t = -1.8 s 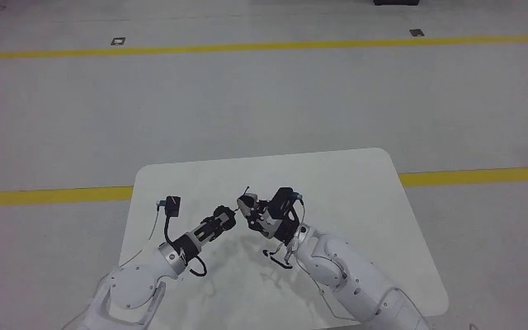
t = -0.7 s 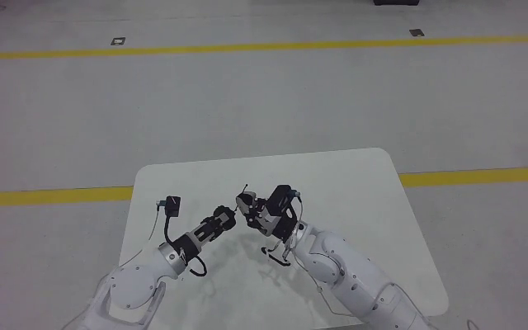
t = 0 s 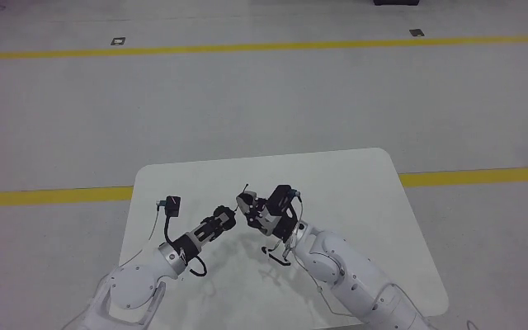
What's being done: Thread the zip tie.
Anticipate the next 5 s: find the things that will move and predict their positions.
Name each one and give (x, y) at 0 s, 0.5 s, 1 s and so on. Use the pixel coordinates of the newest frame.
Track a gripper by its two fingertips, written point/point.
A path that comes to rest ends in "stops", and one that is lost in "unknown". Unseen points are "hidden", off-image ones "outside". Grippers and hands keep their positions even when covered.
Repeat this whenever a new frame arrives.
black zip tie: (241, 196) (240, 197) (238, 198) (238, 199) (237, 201) (237, 202) (237, 204) (237, 208) (237, 208) (237, 208) (246, 203)
black zip tie: (223, 219) (223, 219) (223, 219) (223, 219) (223, 219) (223, 219) (223, 219) (223, 219) (223, 219) (223, 219) (236, 217)
left gripper: (232, 210)/(234, 214) (232, 210)/(234, 214) (232, 210)/(234, 214) (232, 210)/(234, 214) (232, 210)/(234, 214) (232, 210)/(234, 214) (232, 210)/(234, 214) (232, 210)/(234, 214) (232, 210)/(234, 214) (232, 210)/(234, 214) (243, 208)/(246, 212)
right gripper: (238, 198)/(240, 196) (237, 199)/(239, 196) (235, 200)/(238, 198) (234, 201)/(238, 198) (233, 204)/(236, 200) (234, 204)/(237, 201) (233, 206)/(240, 199) (235, 212)/(252, 194) (248, 221)/(276, 192) (250, 221)/(278, 192) (267, 225)/(297, 191)

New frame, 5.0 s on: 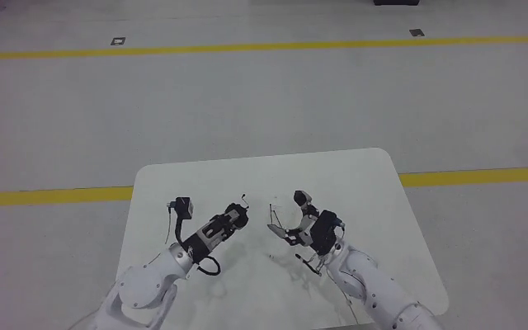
black zip tie: (236, 217) (248, 221) stops
left gripper: (243, 208)/(246, 212) (256, 212)/(258, 215) stops
right gripper: (267, 225)/(297, 191) (270, 231)/(300, 195) (267, 234)/(300, 197) (265, 235)/(299, 198) (264, 231)/(299, 194) (262, 228)/(299, 191) (262, 224)/(289, 193) (261, 218)/(276, 200) (261, 214)/(266, 205) (261, 214)/(265, 207) (261, 214)/(264, 209)

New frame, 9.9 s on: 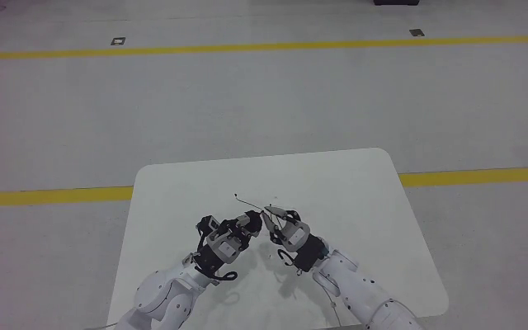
black zip tie: (250, 204) (249, 204) (252, 203) (255, 203) (258, 204) (264, 206) (266, 209) (265, 212) (262, 216) stops
right gripper: (262, 212)/(265, 207) (261, 211)/(262, 209) (261, 212)/(262, 209) (261, 213)/(263, 210) (262, 214)/(263, 212) (262, 216)/(263, 214) (261, 219)/(263, 216) (259, 223)/(261, 220) stops

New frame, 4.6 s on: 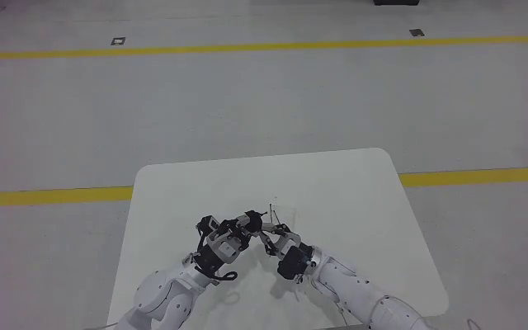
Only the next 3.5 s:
black zip tie: (260, 219) (262, 218) (265, 217) (269, 216) (272, 214) (275, 213) (257, 193) (257, 194)
black zip tie: (251, 222) (251, 222) (251, 222) (251, 222) (251, 222) (251, 221) (229, 205) (230, 206)
left gripper: (257, 213)/(260, 215) (257, 213)/(260, 215) (257, 213)/(260, 215) (257, 213)/(260, 215) (257, 213)/(260, 215) (257, 212)/(260, 214) (233, 196)/(237, 198) (234, 197)/(238, 199)
right gripper: (257, 229)/(258, 225) (259, 225)/(261, 221) (266, 221)/(270, 215) (287, 213)/(302, 200) (309, 205)/(334, 185) (322, 200)/(353, 177) stops

